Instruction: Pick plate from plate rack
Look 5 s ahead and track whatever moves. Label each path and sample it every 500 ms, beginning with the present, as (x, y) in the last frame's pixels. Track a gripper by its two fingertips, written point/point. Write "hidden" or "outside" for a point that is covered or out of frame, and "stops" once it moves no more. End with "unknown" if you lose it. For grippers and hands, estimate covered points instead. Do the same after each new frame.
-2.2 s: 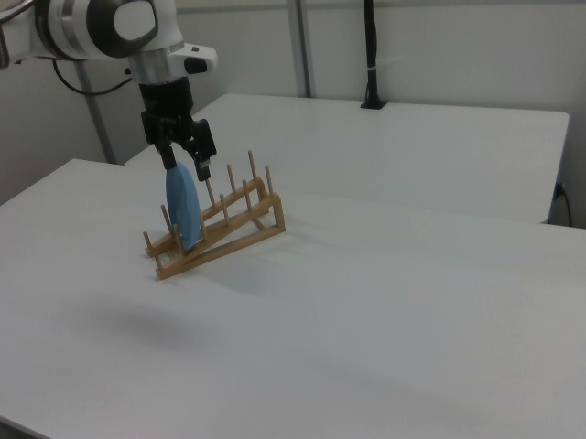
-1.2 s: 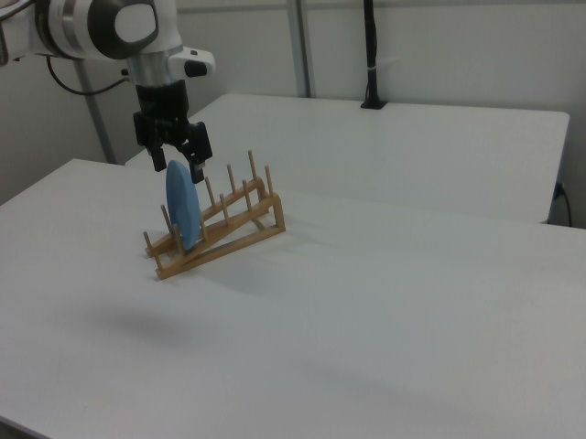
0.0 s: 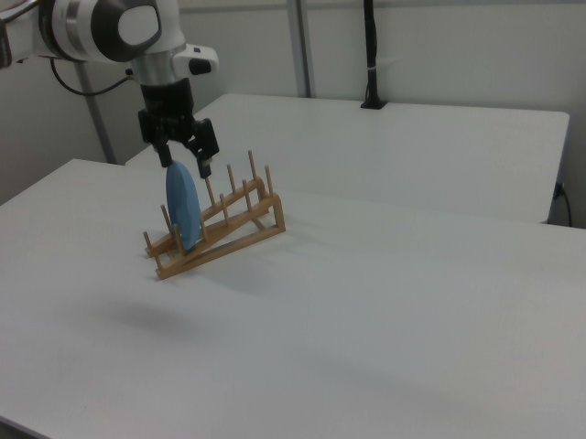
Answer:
blue plate: (183, 206) (183, 206) (183, 206) (183, 206) (183, 206) (184, 205) (187, 198) (188, 197) (187, 198) (185, 189) (182, 174)
gripper: (207, 176)/(171, 166) (212, 144)/(171, 149) (188, 143)/(155, 158) (207, 157)/(182, 173) (201, 158)/(178, 173) (190, 163)/(181, 169) (188, 162)/(187, 163) (188, 163)/(187, 164) (186, 166)/(185, 166) (184, 159)/(183, 160) (180, 141)/(179, 142)

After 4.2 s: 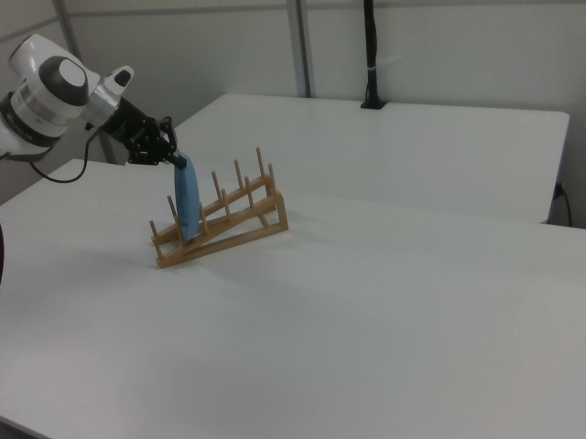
blue plate: (187, 197) (184, 182) (181, 167) (181, 161) (190, 182) (200, 203) (209, 237) (225, 272) (246, 293) (251, 294) (256, 294)
gripper: (185, 164)/(184, 165) (182, 149)/(182, 150) (180, 134)/(179, 135) (183, 127)/(182, 127) (195, 150)/(193, 150) (223, 171)/(221, 172) (239, 216)/(237, 216) (263, 257)/(262, 257) (297, 311)/(296, 311) (308, 316)/(298, 314) (319, 298)/(285, 292)

